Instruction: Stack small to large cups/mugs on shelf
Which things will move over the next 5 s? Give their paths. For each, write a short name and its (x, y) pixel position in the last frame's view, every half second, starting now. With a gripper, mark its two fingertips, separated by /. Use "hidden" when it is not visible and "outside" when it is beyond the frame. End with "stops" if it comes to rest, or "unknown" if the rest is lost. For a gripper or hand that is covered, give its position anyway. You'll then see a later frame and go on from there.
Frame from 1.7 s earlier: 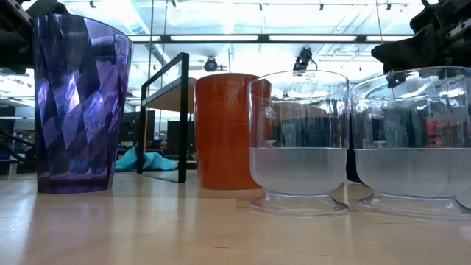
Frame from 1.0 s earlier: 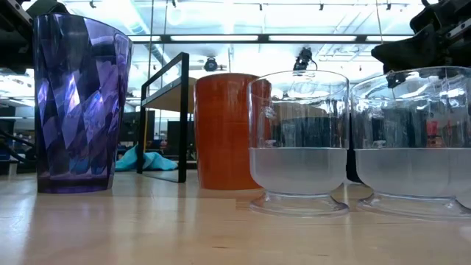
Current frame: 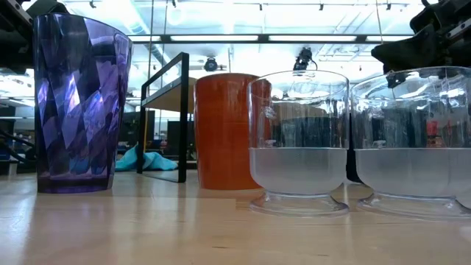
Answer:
robot's left gripper: (111, 54)/(109, 51) (110, 54)/(109, 51) (110, 53)/(109, 52) (111, 54)/(109, 51) (117, 48)/(115, 46) (109, 29)/(109, 29) (114, 37)/(113, 34) (99, 31)/(100, 22) (81, 42)/(85, 29) (81, 52)/(85, 42) (89, 57)/(93, 48)

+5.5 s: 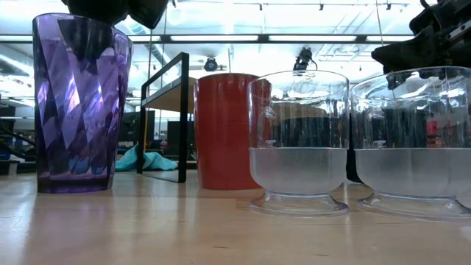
purple faceted tumbler: (80, 102) (81, 102) (64, 71) (101, 51) (159, 35) (209, 22) (210, 26) (203, 28) (200, 29) stops
robot's left gripper: (94, 73)/(96, 66) (100, 72)/(100, 70) (84, 52)/(84, 52) outside outside (189, 2)/(190, 1) (191, 7)/(191, 6) (186, 16)/(186, 16) (185, 18)/(185, 16) stops

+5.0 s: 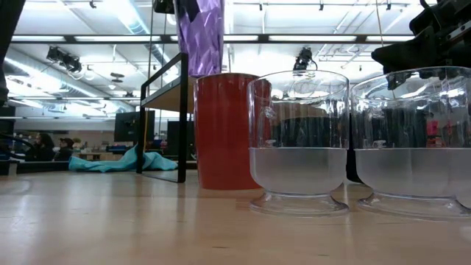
robot's left gripper: (185, 22)/(186, 19) (182, 21)/(188, 11) (181, 18)/(187, 6) (180, 13)/(186, 1) (180, 14)/(186, 2) (181, 14)/(185, 3) (179, 10)/(182, 2) (179, 11)/(182, 3) (176, 5)/outside outside (142, 8)/(140, 5)

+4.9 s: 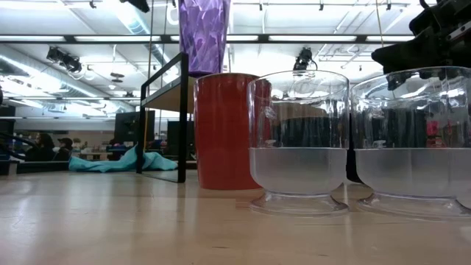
robot's left gripper: (144, 11)/(142, 8) outside outside (128, 7)/(126, 3) outside (128, 23)/(128, 23) (129, 37)/(128, 37) (124, 28)/(123, 27) (122, 32)/(121, 32) (112, 32)/(111, 32) (110, 36)/(109, 35)
robot's right gripper: (375, 54)/(372, 56) (374, 54)/(372, 56) (374, 39)/(371, 41) (365, 25)/(363, 28) (339, 23)/(336, 26) (316, 31)/(314, 34) (296, 22)/(293, 25) (277, 31)/(267, 39) (265, 38)/(256, 46) (261, 47)/(246, 59) (261, 63)/(245, 74)

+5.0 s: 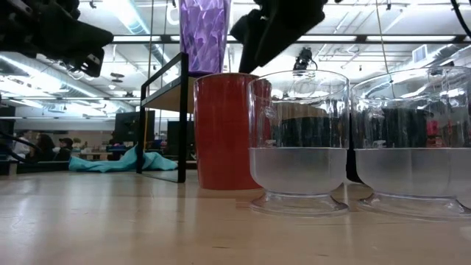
red ceramic mug: (233, 131) (233, 131) (241, 133) (250, 129) (256, 109) (263, 78) (272, 44) (269, 35) (259, 43) (258, 54) (253, 57)
robot's right gripper: (261, 63)/(245, 74) (267, 86)/(251, 90) (267, 98)/(260, 100) (267, 98)/(266, 98) (276, 72)/(275, 73) (283, 40)/(281, 40) (288, 11)/(287, 12) outside (270, 16)/(269, 17) (269, 29)/(267, 29) (261, 31)/(258, 33)

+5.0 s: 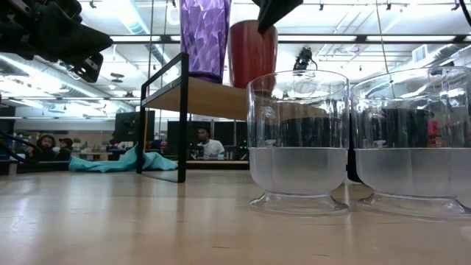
robot's right gripper: (261, 31)/(258, 33) (258, 32)/(254, 34) (273, 17)/(267, 22) (292, 56)/(288, 60) (280, 75)/(276, 78) (272, 69)/(267, 72) (269, 66)/(264, 69) (268, 64)/(263, 68) (268, 64)/(263, 67) (268, 61)/(262, 65) (276, 60)/(271, 64)

